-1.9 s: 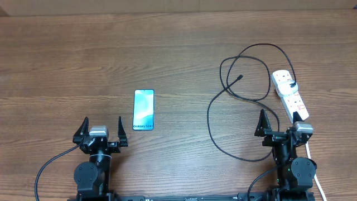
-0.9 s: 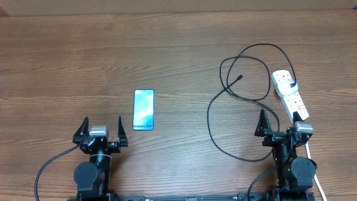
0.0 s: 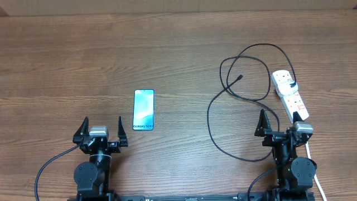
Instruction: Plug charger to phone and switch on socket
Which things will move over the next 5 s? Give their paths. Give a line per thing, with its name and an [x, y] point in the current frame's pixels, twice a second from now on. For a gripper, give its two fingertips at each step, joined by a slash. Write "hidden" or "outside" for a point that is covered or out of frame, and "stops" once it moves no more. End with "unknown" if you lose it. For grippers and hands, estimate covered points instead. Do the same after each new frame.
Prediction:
robot's left gripper: [88, 119]/[119, 118] [88, 119]/[119, 118] [88, 119]/[119, 118] [88, 119]/[119, 118] [88, 119]/[119, 118] [93, 118]/[122, 116] [77, 105]/[110, 103] [95, 70]/[127, 66] [120, 93]/[149, 90] [129, 101]/[155, 99] [131, 114]/[155, 111]

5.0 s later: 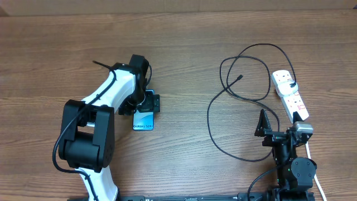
Galaxy smartphone with blue screen: [143, 110] [143, 110] [143, 110] [143, 110] [143, 110] [147, 110] [163, 109] [180, 109] [192, 100] [196, 96] [196, 96]
robot's left gripper: [131, 114]/[155, 111] [132, 108]/[156, 107] [131, 109]/[156, 108] [133, 111]/[156, 111] [135, 112]/[153, 112] [136, 114]/[154, 113] [151, 107]/[169, 105] [175, 113]/[189, 105] [193, 105]/[199, 91] [195, 103]/[199, 86] [195, 103]/[199, 86]

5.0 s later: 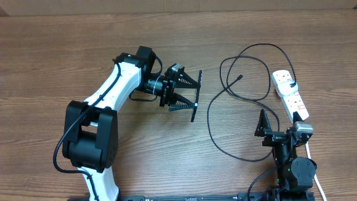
Galaxy smartphone with blue screen: [196, 96] [196, 96] [196, 96] [196, 96] [196, 96] [197, 95] [197, 95] [197, 95] [197, 95] [194, 93] [187, 100]
robot's left gripper: [195, 103]/[199, 86] [195, 103]/[199, 86] [195, 103]/[199, 86] [195, 103]/[199, 86] [195, 103]/[199, 86] [195, 103]/[199, 86] [195, 102]/[199, 85] [195, 102]/[199, 85] [195, 102]/[199, 85] [194, 100]/[197, 84] [194, 98]/[198, 77]
robot's right gripper: [264, 111]/[294, 113] [259, 112]/[288, 112] [235, 128]/[240, 126] [241, 125]/[255, 120] [234, 106]/[255, 109] [194, 123]/[224, 115] [175, 110]/[206, 105] [186, 101]/[208, 102] [190, 105]/[197, 105] [196, 104]/[197, 104] [190, 102]/[190, 102]

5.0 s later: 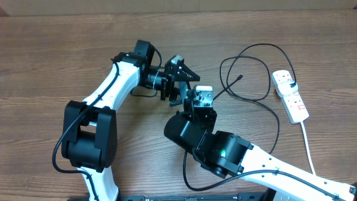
Galaxy smartphone with blue screen: [187, 100] [241, 79] [219, 83] [197, 86] [180, 91] [171, 96] [161, 102] [156, 105] [155, 108] [160, 109] [162, 111]
robot's left gripper: [194, 98]/[198, 77] [149, 93]/[158, 75] [101, 102]/[125, 97] [116, 111]/[130, 97] [152, 106]/[154, 93] [163, 104]/[164, 95] [162, 99]/[162, 98] [154, 105]/[154, 105] [158, 104]/[158, 103] [164, 108]/[164, 107] [164, 108]/[164, 107]
robot's right gripper: [190, 102]/[190, 102] [241, 89]/[241, 89] [200, 87]/[200, 87] [195, 95]/[195, 95] [184, 100]/[184, 100] [171, 109]/[171, 109] [169, 110]/[169, 110] [182, 107]/[199, 121] [232, 89]/[247, 100] [234, 73]/[244, 80] [232, 82]/[238, 87]

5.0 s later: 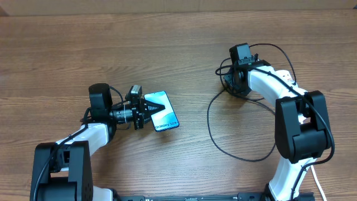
Galaxy smartphone with blue screen: [162, 111] [161, 110] [160, 95] [160, 85] [160, 85] [161, 84] [162, 83] [164, 84] [161, 83] [153, 80] [145, 77]
black charger cable: [248, 96] [248, 96] [248, 98] [246, 104] [242, 108] [240, 108] [239, 108] [238, 108] [238, 108] [241, 109] [245, 111]
robot's left gripper: [164, 108]/[164, 107] [164, 108]/[164, 107] [163, 90]/[163, 89] [163, 82]/[163, 82] [164, 81]/[164, 81] [163, 80]/[163, 79] [166, 81]/[166, 80] [169, 81]/[169, 81] [166, 81]/[166, 81] [151, 75]/[151, 75] [149, 75]/[149, 75]
robot's right gripper: [232, 82]/[238, 87] [233, 84]/[233, 84] [228, 73]/[228, 73] [210, 118]/[210, 118] [183, 134]/[183, 134] [176, 131]/[176, 131] [171, 129]/[171, 129] [169, 127]/[169, 127] [169, 127]/[169, 127] [186, 122]/[186, 122] [196, 121]/[199, 120]

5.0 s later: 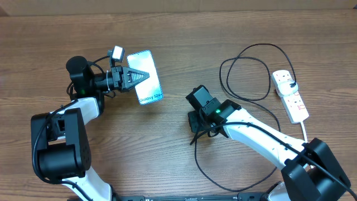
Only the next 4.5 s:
Galaxy smartphone with blue screen: [145, 77] [147, 78] [144, 77] [144, 77] [138, 76] [134, 75] [134, 75] [135, 75] [142, 76] [145, 77]
black charger cable: [245, 111] [245, 111] [245, 111] [245, 111] [246, 111] [246, 111] [246, 110] [244, 110] [236, 110] [234, 108]
robot's left gripper: [149, 75]/[149, 75] [151, 76]/[151, 75] [148, 75]/[148, 75] [148, 75]/[148, 75] [138, 73]/[138, 73] [137, 72]/[137, 72] [137, 72]/[137, 72] [137, 72]/[137, 72] [147, 74]/[147, 74] [148, 74]/[148, 74]
robot's right gripper: [196, 121]/[199, 120] [189, 120]/[210, 116] [184, 115]/[210, 114] [184, 112]/[210, 113] [186, 123]/[204, 122] [191, 134]/[207, 132] [201, 137]/[201, 137] [185, 137]/[185, 137] [165, 138]/[165, 138] [163, 131]/[163, 131]

